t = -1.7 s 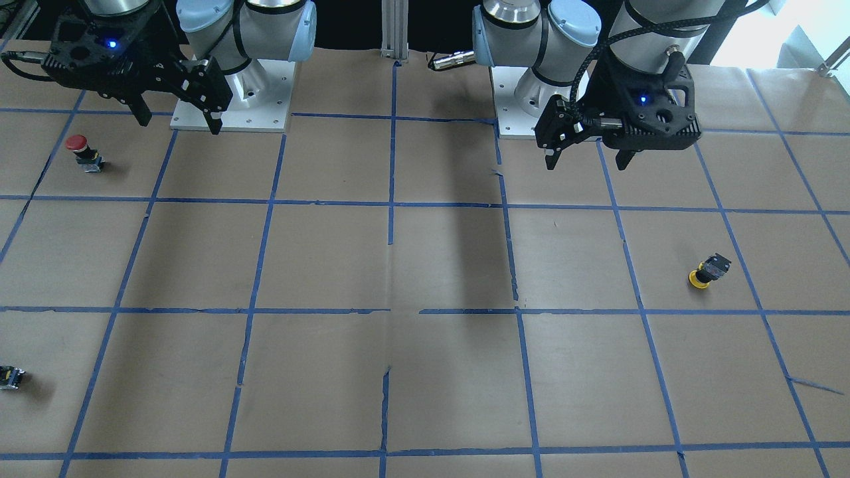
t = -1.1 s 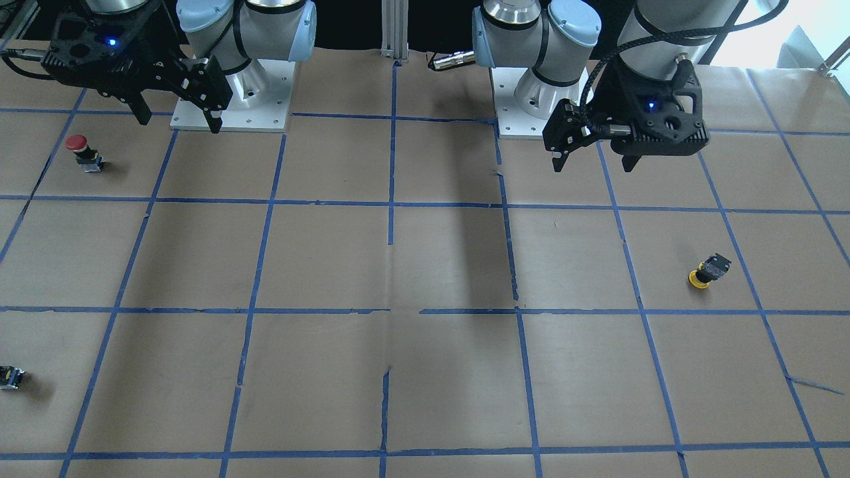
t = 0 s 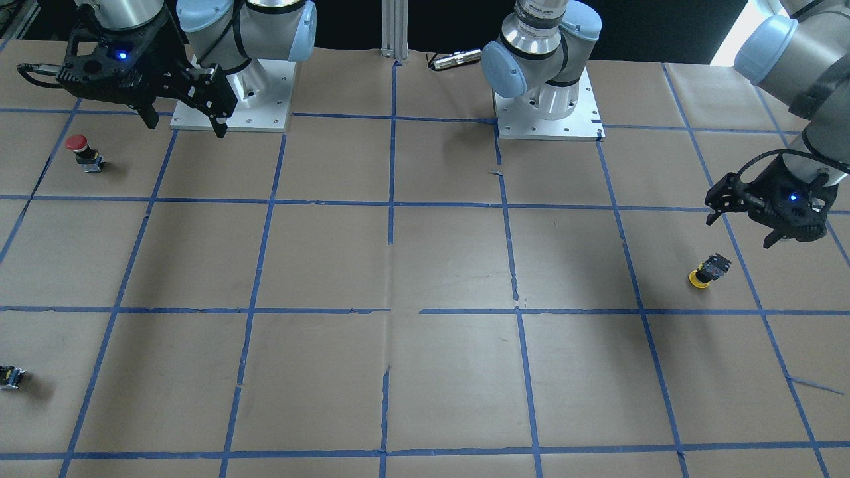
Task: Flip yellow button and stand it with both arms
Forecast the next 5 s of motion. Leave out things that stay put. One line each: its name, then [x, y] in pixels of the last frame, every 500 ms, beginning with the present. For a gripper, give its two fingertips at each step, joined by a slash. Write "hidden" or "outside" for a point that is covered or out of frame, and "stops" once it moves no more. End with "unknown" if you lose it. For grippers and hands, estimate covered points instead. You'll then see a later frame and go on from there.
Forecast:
yellow push button: [709, 272] [709, 272] [709, 273] [710, 274] [710, 275] [673, 262] [594, 231] [523, 202] [486, 181] [449, 160] [416, 141]
robot's left gripper: [762, 241]/[709, 221] [761, 261]/[714, 237] [745, 275]/[702, 249] [738, 278]/[696, 254] [725, 274]/[705, 262] [717, 273]/[698, 261] [630, 250]/[615, 235] [534, 202]/[527, 182] [465, 164]/[465, 140] [433, 151]/[434, 125] [425, 151]/[426, 125]
robot's right gripper: [220, 134]/[158, 125] [221, 135]/[159, 126] [221, 135]/[159, 126] [221, 135]/[160, 125] [224, 135]/[163, 127] [224, 136]/[163, 128] [257, 145]/[206, 137] [282, 172]/[246, 156] [307, 192]/[288, 167] [342, 181]/[326, 154] [377, 163]/[362, 140]

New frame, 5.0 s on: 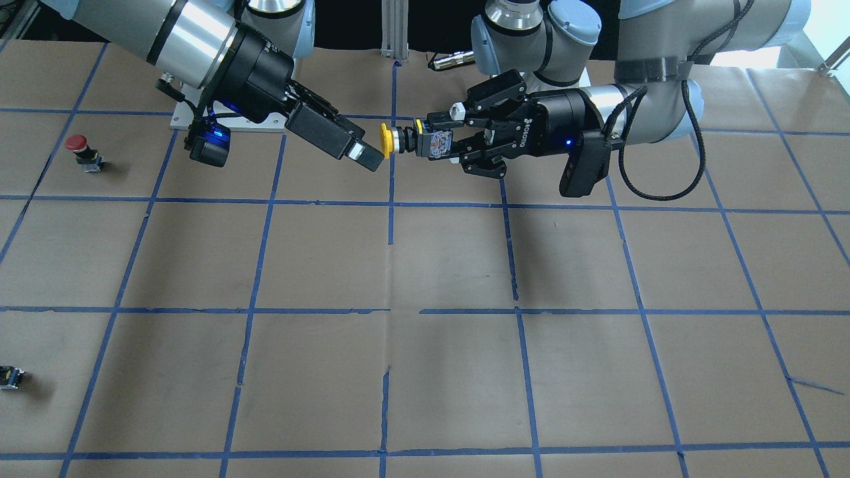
yellow push button: [416, 141] [416, 141] [416, 141] [416, 141] [416, 141] [416, 141] [385, 159] [352, 179] [318, 199] [260, 219] [195, 240]
robot's left gripper: [425, 151]/[426, 125] [424, 151]/[425, 125] [424, 151]/[425, 125] [424, 151]/[426, 124] [424, 151]/[426, 124] [424, 151]/[425, 124] [425, 154]/[427, 113] [433, 154]/[435, 98] [447, 169]/[438, 124] [492, 188]/[461, 158] [556, 200]/[509, 181]
robot's right gripper: [375, 163]/[359, 140] [390, 158]/[377, 133] [395, 158]/[384, 133] [398, 156]/[389, 136] [404, 150]/[396, 132] [405, 149]/[399, 137] [402, 150]/[397, 138] [374, 168]/[371, 155] [291, 214]/[291, 202] [253, 242]/[241, 236] [198, 245]/[175, 248]

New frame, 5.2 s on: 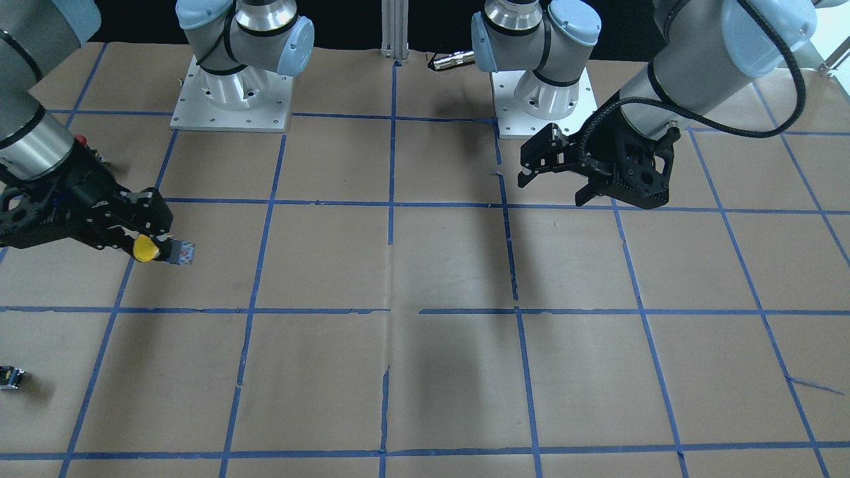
yellow push button: [163, 250] [106, 253] [49, 256] [42, 254] [43, 258] [45, 262] stops
robot's left gripper: [579, 202]/[525, 185] [596, 203]/[536, 193] [599, 207]/[539, 205] [601, 206]/[542, 209] [608, 203]/[548, 207] stops
robot's right gripper: [153, 251]/[129, 258] [85, 253]/[60, 266] [55, 246]/[32, 262] [49, 245]/[30, 261] [56, 249]/[38, 265] [55, 238]/[19, 267] [46, 202]/outside [81, 173]/[20, 188] [140, 160]/[82, 161] [202, 146]/[141, 137] [214, 123]/[150, 113]

